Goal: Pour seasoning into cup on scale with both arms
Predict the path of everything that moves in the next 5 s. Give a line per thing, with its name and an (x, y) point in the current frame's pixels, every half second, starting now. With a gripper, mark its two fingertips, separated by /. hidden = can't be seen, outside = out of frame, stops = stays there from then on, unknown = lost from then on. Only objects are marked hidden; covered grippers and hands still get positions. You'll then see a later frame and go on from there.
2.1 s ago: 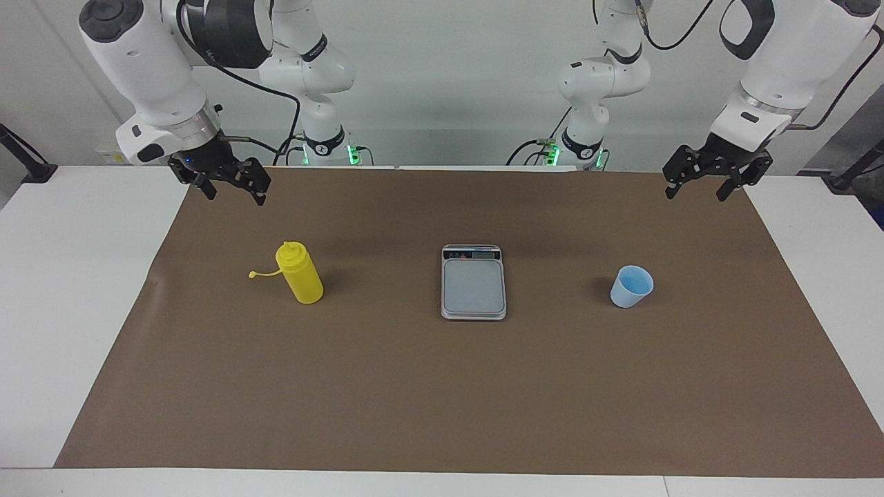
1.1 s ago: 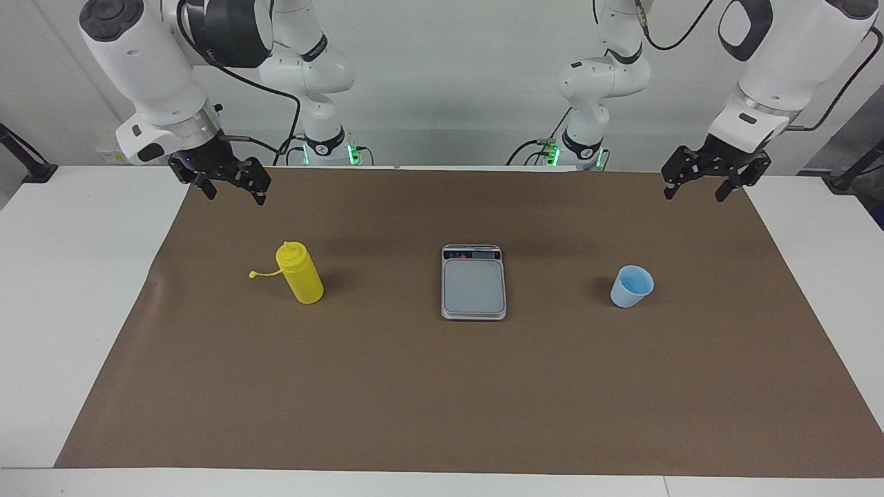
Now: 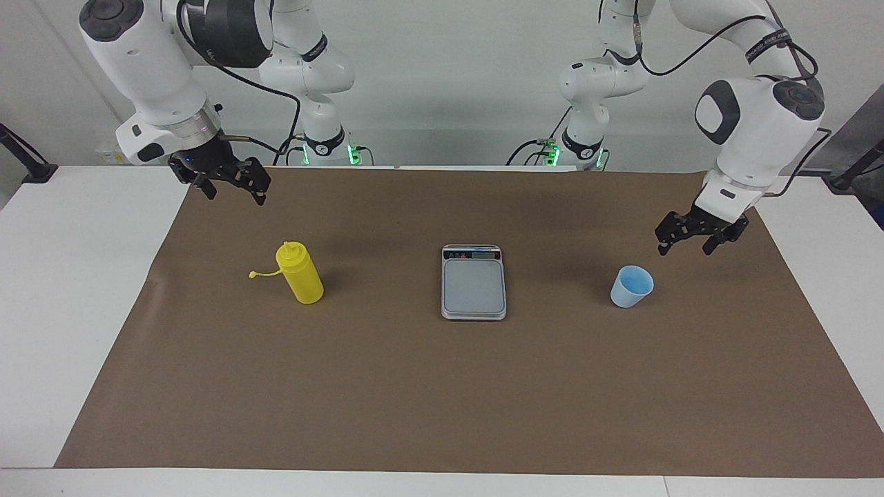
light blue cup: (631, 286) (631, 286) (631, 286) (631, 286) (632, 286) (640, 283) (632, 272) (572, 262) (514, 263) (486, 276) (476, 282)
robot's left gripper: (665, 252)/(707, 251) (652, 282)/(688, 277) (642, 285)/(674, 277) (636, 286)/(667, 277) (636, 288)/(655, 283) (648, 286)/(649, 286) (651, 273)/(652, 273) (582, 261)/(583, 261) (529, 261)/(531, 260) (495, 279)/(497, 279) (489, 281)/(490, 281)

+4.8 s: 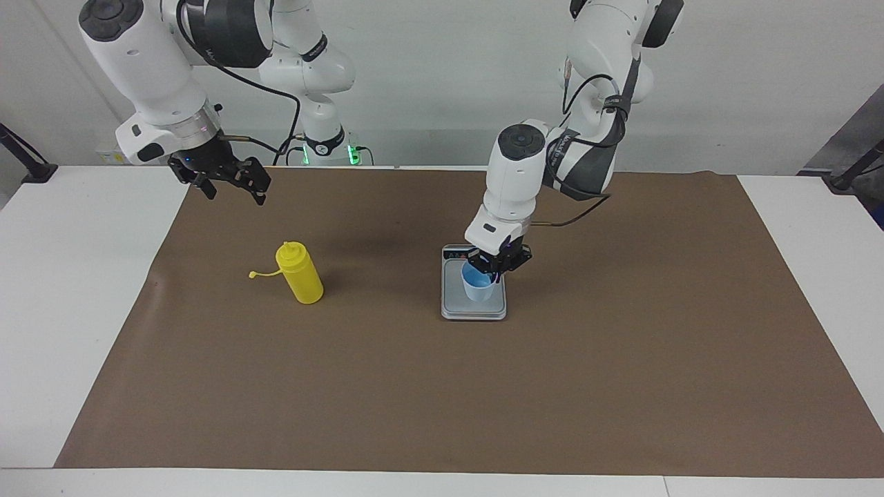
robot's left gripper: (493, 281)/(495, 281) (487, 282)/(488, 282) (486, 284)/(488, 284) (484, 287)/(508, 284) (526, 274)/(568, 268) (598, 258)/(644, 255) (660, 220)/(709, 222) (658, 214)/(706, 216) (667, 198)/(716, 202) (676, 197)/(726, 201) (677, 197)/(727, 201)
robot's right gripper: (214, 195)/(260, 201) (214, 195)/(260, 201) (214, 195)/(260, 201) (214, 195)/(260, 201) (214, 195)/(260, 201) (214, 195)/(260, 201) (214, 195)/(260, 200) (201, 193)/(244, 202) (173, 230)/(209, 248) (184, 288)/(210, 315) (244, 284)/(258, 315)

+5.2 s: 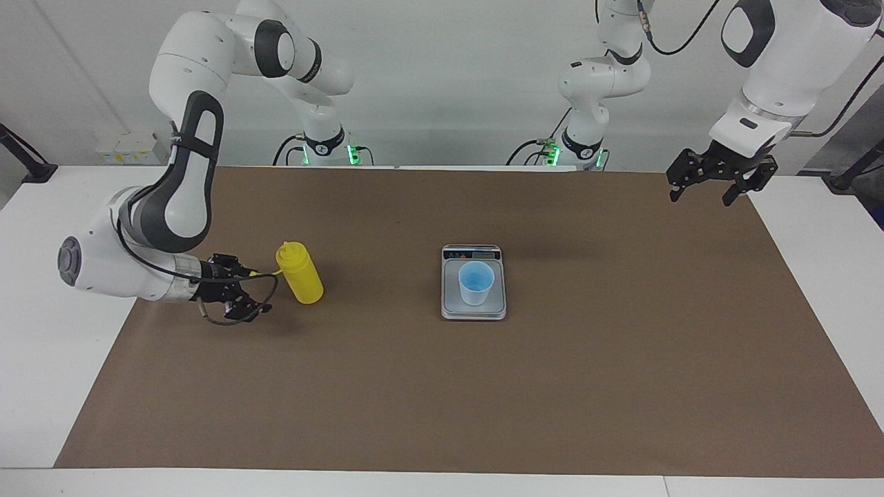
yellow squeeze bottle: (300, 273) (300, 273) (300, 273) (304, 273) (312, 287) (338, 292) (355, 304) (377, 316) (414, 317) (424, 310) (419, 312)
robot's right gripper: (256, 276)/(268, 308) (283, 269)/(288, 301) (298, 260)/(303, 292) (308, 265)/(309, 286) (319, 280)/(315, 303) (339, 286)/(337, 306) (353, 299)/(354, 319) (363, 315)/(368, 334) (411, 313)/(422, 329) (419, 303)/(432, 319) (408, 307)/(424, 322)

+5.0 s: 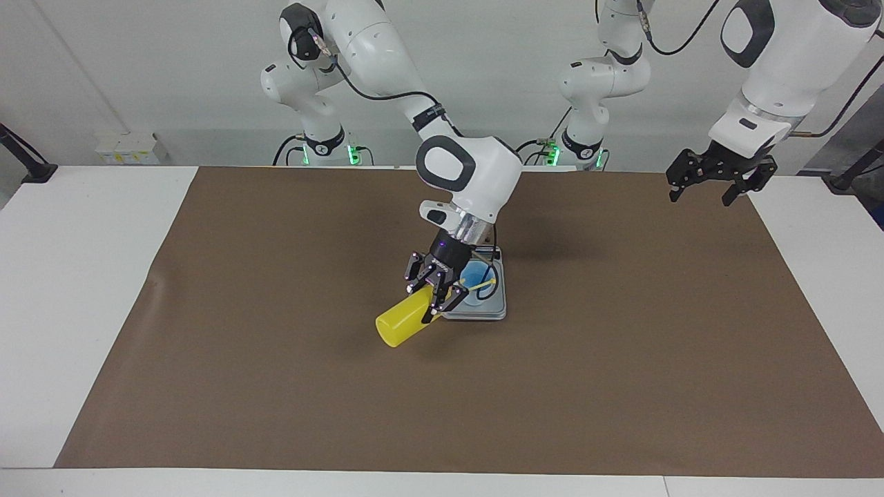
yellow squeeze bottle: (418, 312) (424, 309) (424, 308) (409, 303) (375, 301) (347, 302) (318, 299) (311, 294) (300, 296) (289, 299) (287, 298)
robot's right gripper: (409, 307)/(424, 321) (415, 306)/(433, 319) (417, 305)/(437, 317) (402, 301)/(419, 314) (370, 295)/(371, 312) (347, 298)/(341, 318) (321, 293)/(315, 313) (316, 289)/(309, 309) (302, 280)/(288, 314) (259, 270)/(245, 303) (241, 235)/(237, 266)

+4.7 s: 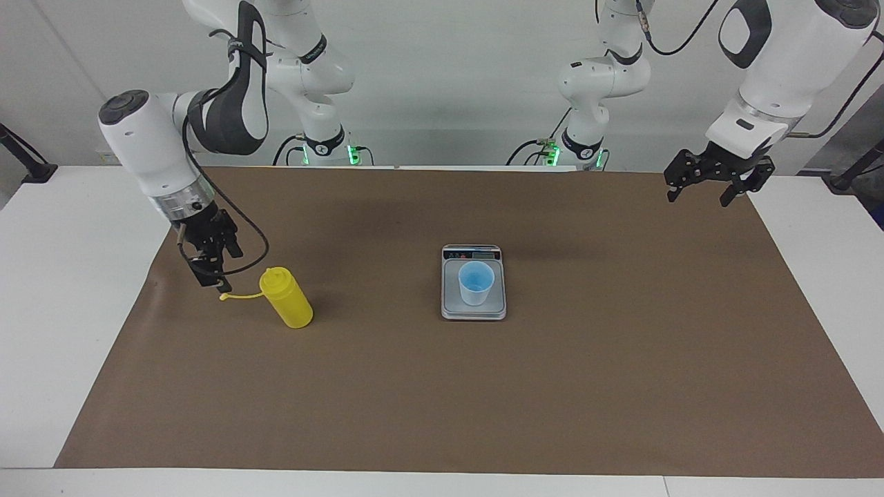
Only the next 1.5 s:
robot's right gripper: (238, 258)/(227, 289) (255, 225)/(269, 251) (278, 222)/(315, 233) (235, 207)/(281, 213)

